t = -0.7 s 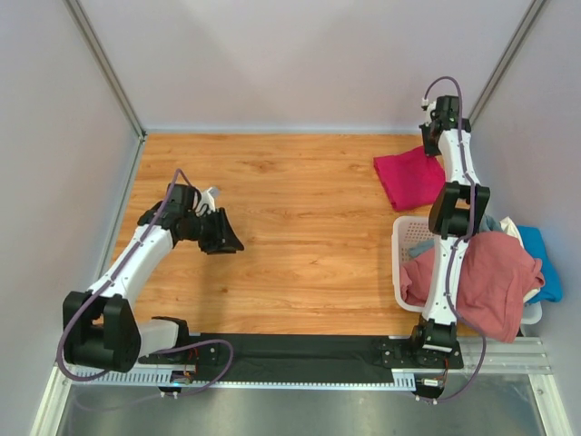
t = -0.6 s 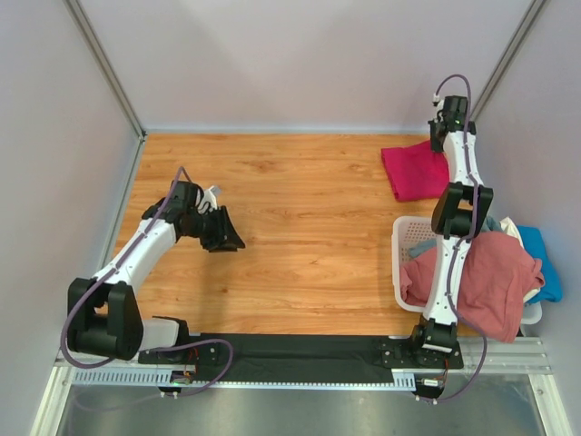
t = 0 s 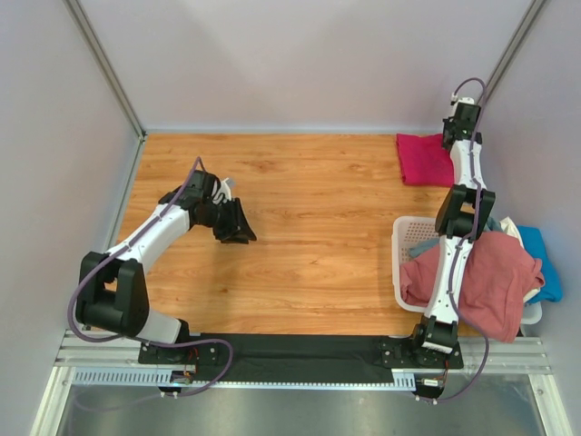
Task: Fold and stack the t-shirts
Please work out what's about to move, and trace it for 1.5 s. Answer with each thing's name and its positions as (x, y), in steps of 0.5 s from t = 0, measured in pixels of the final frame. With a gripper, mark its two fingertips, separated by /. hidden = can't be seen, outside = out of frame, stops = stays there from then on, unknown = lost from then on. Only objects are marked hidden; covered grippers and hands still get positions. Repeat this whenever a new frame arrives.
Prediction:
robot's left gripper: (249, 241)/(256, 238) (255, 237)/(262, 234) (258, 248)/(268, 244) (247, 268)/(255, 262)
robot's right gripper: (452, 145)/(452, 145) (450, 139)/(468, 140) (417, 126)/(449, 133) (360, 242)/(383, 251)

